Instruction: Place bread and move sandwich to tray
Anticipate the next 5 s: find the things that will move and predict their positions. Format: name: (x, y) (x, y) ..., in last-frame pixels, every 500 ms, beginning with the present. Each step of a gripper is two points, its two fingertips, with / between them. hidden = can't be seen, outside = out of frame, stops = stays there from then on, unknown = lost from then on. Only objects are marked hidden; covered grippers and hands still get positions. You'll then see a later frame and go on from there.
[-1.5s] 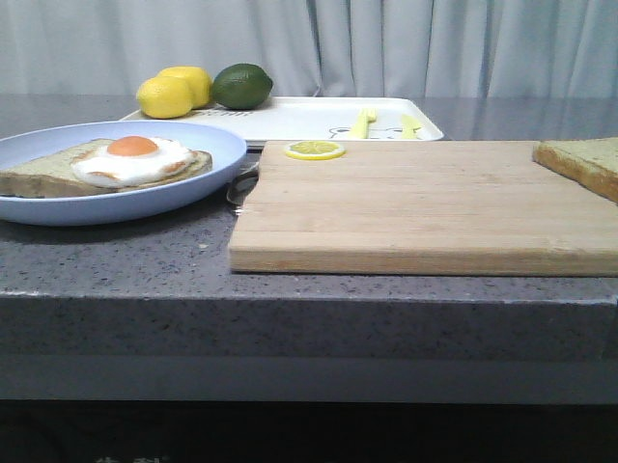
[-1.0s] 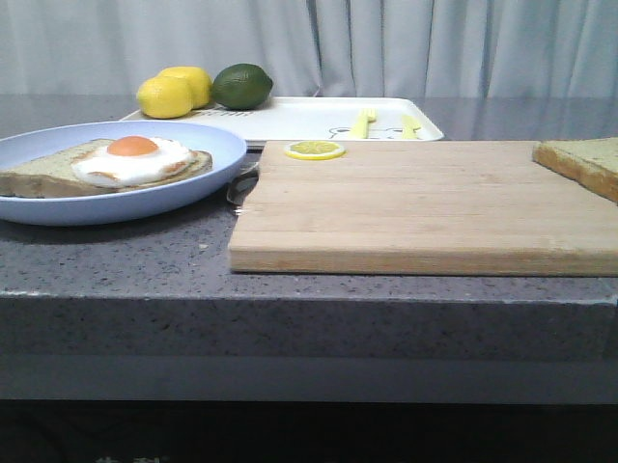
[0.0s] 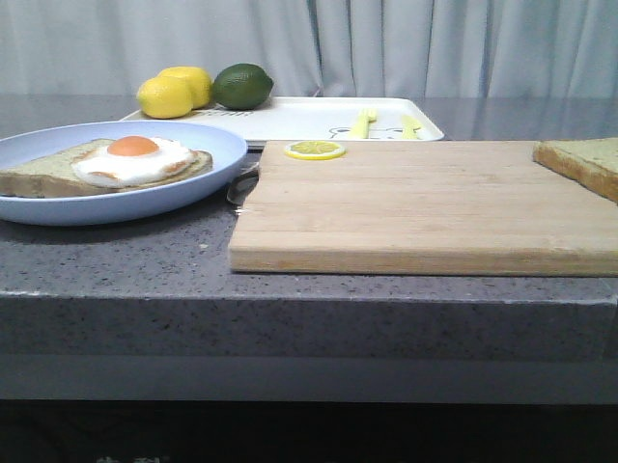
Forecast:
plain bread slice: (601, 165) (601, 165) (601, 165) (601, 165) (601, 165) (601, 165) (601, 165) (600, 162) (575, 53) (222, 6) (77, 32)
robot's right gripper: outside outside outside outside outside outside outside outside outside outside outside/(170, 14)

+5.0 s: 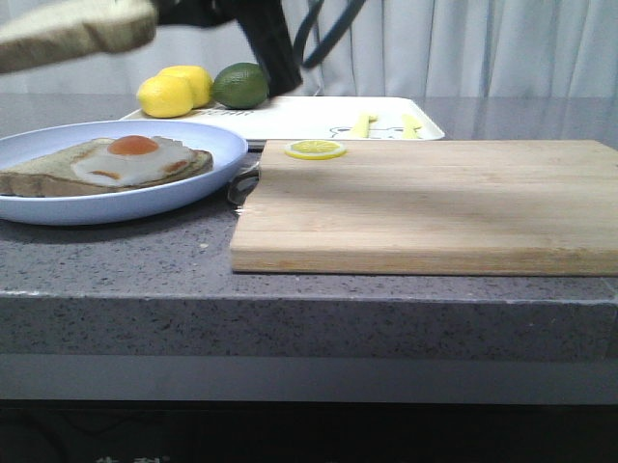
plain bread slice: (70, 34) (79, 72) (88, 111) (94, 135) (94, 135) (94, 135) (94, 135) (94, 135) (94, 135) (86, 132) (86, 114)
light blue plate: (104, 174) (104, 174) (104, 174) (104, 174) (104, 174) (104, 174) (104, 174) (104, 174) (104, 174) (96, 171) (91, 152)
toasted bread slice: (99, 172) (99, 172) (99, 172) (99, 172) (99, 172) (99, 172) (99, 172) (99, 172) (99, 172) (93, 170) (91, 158)
fried egg: (132, 161) (132, 161) (132, 161) (132, 161) (132, 161) (132, 161) (132, 161) (132, 161) (132, 161) (123, 160) (115, 154)
robot's left gripper: outside outside outside outside outside outside outside outside outside/(11, 148) outside outside
robot's right gripper: (163, 4)/(172, 24) (186, 90)/(194, 106) (170, 83)/(194, 124) (244, 77)/(273, 119) outside outside outside outside stops

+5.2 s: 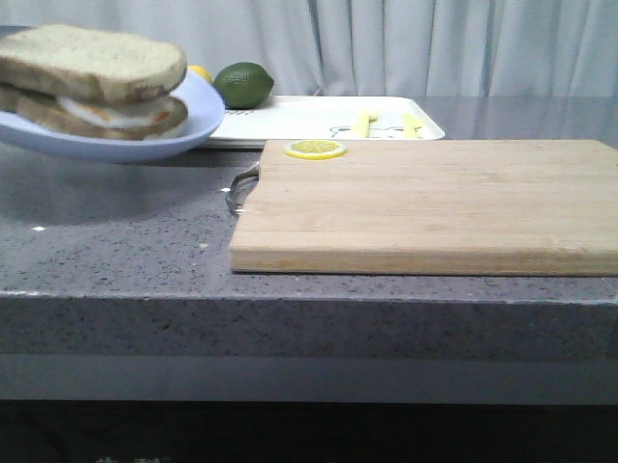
plain bread slice: (85, 64) (187, 40) (250, 62) (263, 79) (267, 85) stops
light blue plate: (93, 99) (189, 67) (250, 84) (263, 102) (267, 110) (271, 114) stops
toasted bread slice: (91, 109) (189, 79) (251, 96) (266, 106) (270, 109) stops
fried egg: (116, 105) (218, 78) (276, 93) (290, 103) (294, 105) stops
robot's left gripper: outside (88, 11)/(91, 10) (176, 64)/(178, 63) (183, 88)/(184, 86) (178, 93)/(196, 79) (169, 16)/(169, 15) (174, 32)/(174, 32) outside outside outside outside

